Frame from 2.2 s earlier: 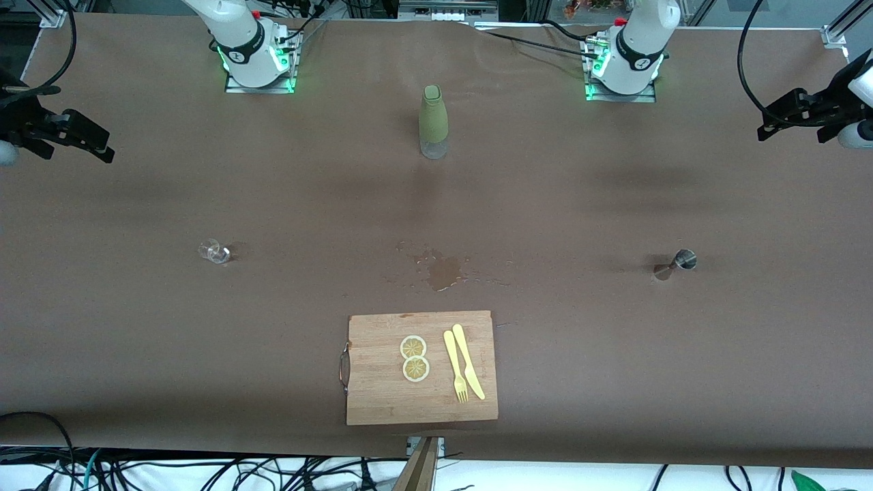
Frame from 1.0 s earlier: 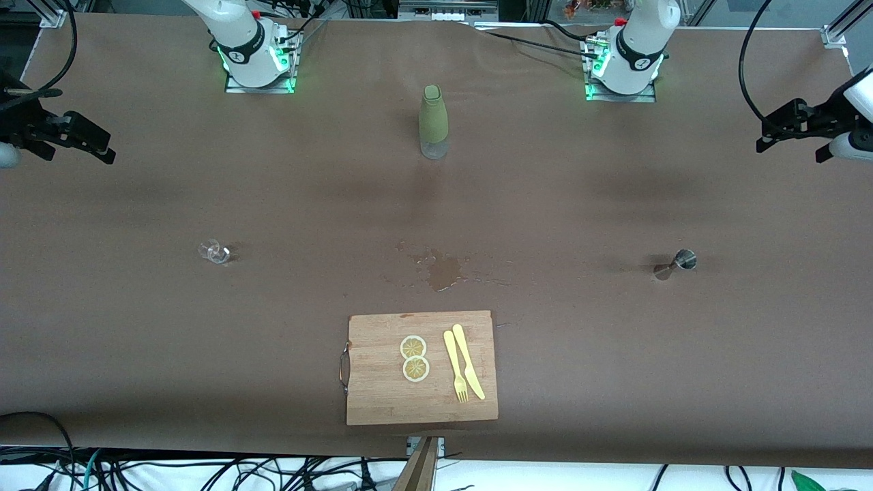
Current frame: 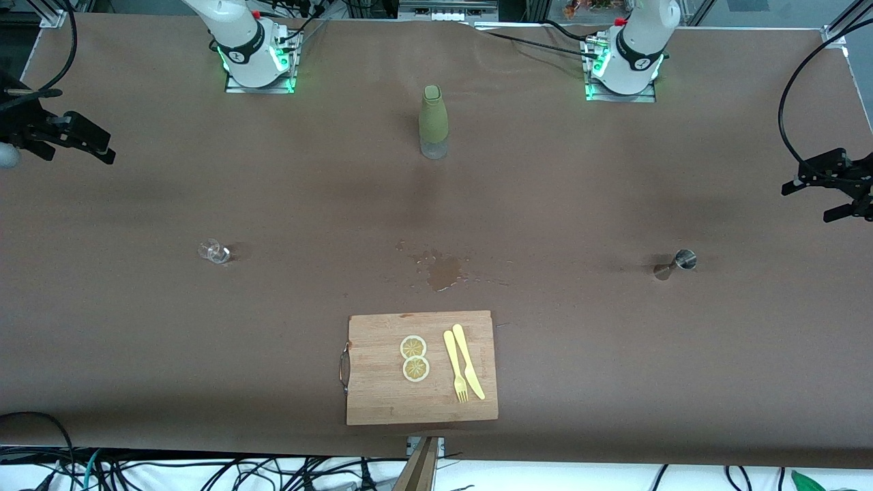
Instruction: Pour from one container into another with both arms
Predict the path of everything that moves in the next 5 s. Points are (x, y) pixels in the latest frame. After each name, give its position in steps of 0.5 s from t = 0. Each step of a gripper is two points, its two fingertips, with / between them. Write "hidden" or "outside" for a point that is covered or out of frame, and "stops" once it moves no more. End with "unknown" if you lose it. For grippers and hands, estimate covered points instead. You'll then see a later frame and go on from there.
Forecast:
robot's left gripper: (783, 191)/(822, 216) (784, 193)/(820, 220) (777, 204)/(805, 237) (754, 220)/(771, 257) (720, 233)/(731, 272) (692, 243)/(703, 279) (675, 249)/(687, 283) (663, 253)/(676, 288) (655, 257)/(667, 291) (652, 267)/(658, 282) (651, 272)/(653, 276)
robot's right gripper: (54, 156)/(110, 160) (52, 160)/(110, 156) (60, 164)/(116, 148) (60, 176)/(109, 147) (71, 187)/(105, 148) (91, 203)/(110, 161) (110, 214)/(121, 172) (134, 234)/(139, 195) (165, 252)/(168, 215) (178, 256)/(181, 221) (187, 267)/(189, 232)

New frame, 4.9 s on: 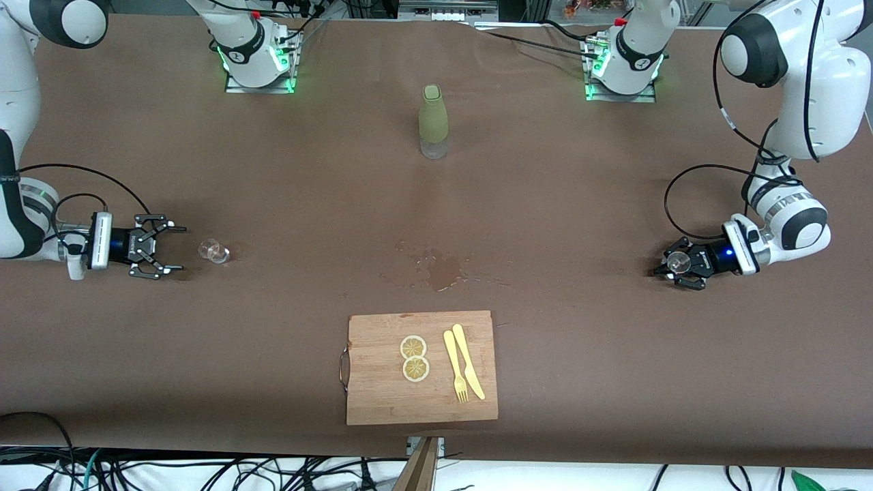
small clear glass: (214, 251) (214, 251) (215, 251) (217, 255) (224, 263) (230, 272) (255, 283) (290, 290) (326, 291) (358, 287) (379, 279)
metal jigger: (670, 266) (650, 268) (621, 271) (568, 276) (519, 266) (470, 257) (447, 254) stops
robot's left gripper: (652, 272)/(653, 276) (643, 273)/(644, 276) (598, 275)/(599, 278) (551, 282)/(552, 285) (492, 278)/(492, 282) (454, 260)/(454, 264) (435, 259)/(435, 262) stops
robot's right gripper: (182, 265)/(185, 230) (202, 269)/(204, 234) (214, 269)/(214, 235) (220, 268)/(220, 239) (223, 266)/(223, 248) (236, 281)/(235, 261) (265, 291)/(263, 271) (296, 296)/(295, 275) (328, 298)/(330, 278) (354, 298)/(360, 278) (373, 286)/(379, 265)

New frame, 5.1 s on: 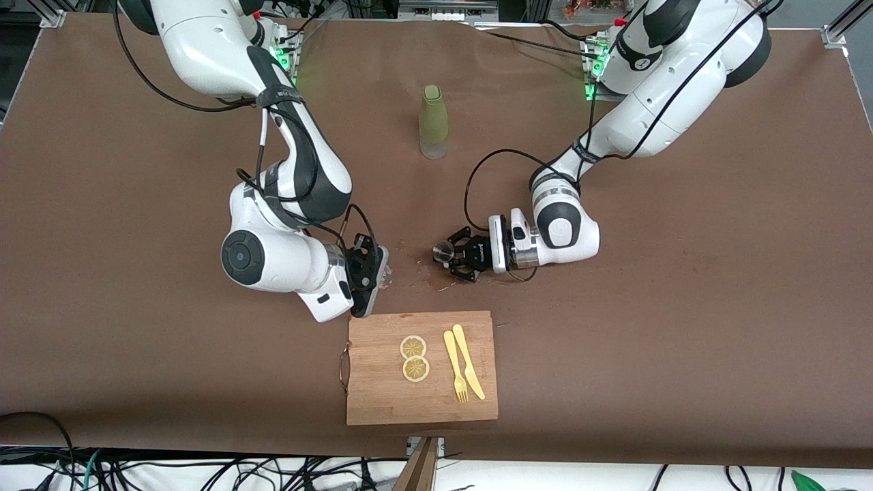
robot's right gripper: (373, 285)/(380, 264) (389, 272)/(395, 251) (407, 257)/(413, 238) (413, 251)/(419, 232) (416, 244)/(422, 225) (416, 243)/(422, 224) (413, 247)/(419, 228) (410, 244)/(416, 225) (414, 243)/(421, 224) (416, 246)/(425, 228) (420, 247)/(429, 229)

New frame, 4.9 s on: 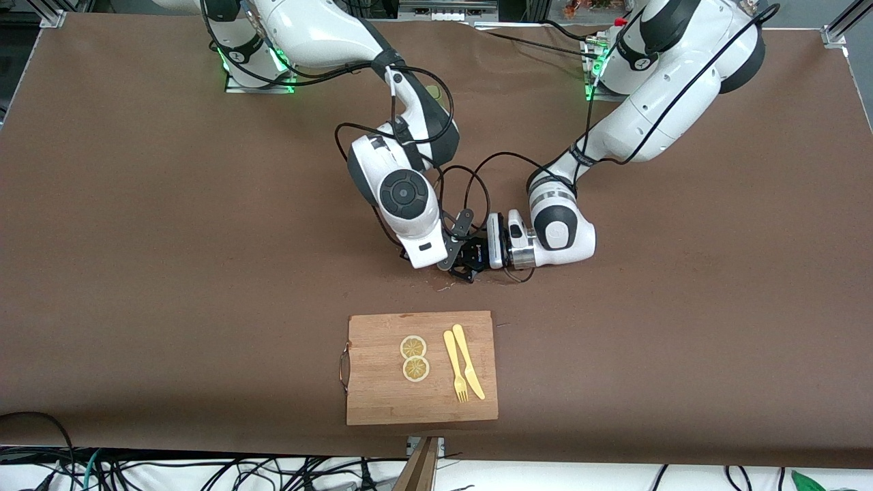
small clear glass: hidden hidden hidden hidden hidden hidden (282, 250) (246, 248) (204, 242) (213, 244) (222, 245)
metal jigger: hidden hidden hidden hidden (453, 265) (498, 272) (563, 282) (628, 278) (680, 263) (671, 253) (664, 248)
robot's left gripper: (430, 259)/(430, 262) (430, 260)/(430, 263) (433, 263)/(433, 266) (434, 264)/(434, 267) (439, 271)/(440, 274) (463, 285)/(464, 288) (540, 293)/(540, 296) (614, 278)/(614, 282) (661, 265)/(661, 268) (650, 254)/(651, 258) (645, 252)/(645, 255)
robot's right gripper: (418, 247)/(427, 229) (419, 250)/(428, 232) (418, 251)/(427, 233) (420, 253)/(429, 235) (421, 254)/(431, 235) (369, 262)/(377, 241) (308, 259)/(313, 237) (246, 261)/(249, 239) (210, 252)/(213, 233) (220, 254)/(223, 235) (227, 256)/(230, 238)

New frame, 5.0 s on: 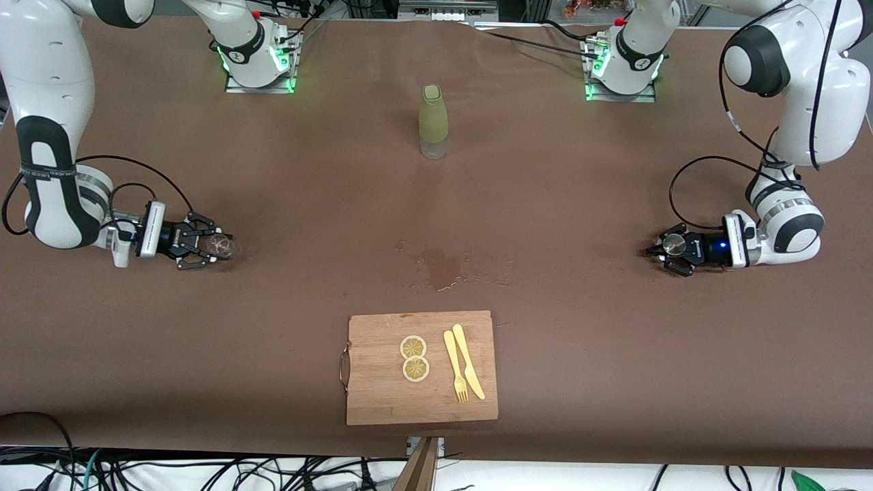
robot's left gripper: (645, 251)/(645, 254) (643, 247)/(643, 252) (644, 235)/(647, 259) (655, 231)/(661, 266) (687, 227)/(693, 264) (732, 220)/(740, 260) (763, 217)/(779, 258) (769, 200)/(803, 230) (749, 180)/(800, 193) (748, 158)/(804, 164) (746, 133)/(802, 140)
robot's right gripper: (227, 256)/(231, 238) (232, 263)/(237, 237) (205, 262)/(212, 227) (150, 246)/(159, 209) (133, 239)/(157, 206) (154, 224)/(197, 203) (131, 183)/(183, 182) (57, 154)/(113, 163) (54, 155)/(109, 159) (45, 166)/(100, 171) (47, 173)/(102, 178)

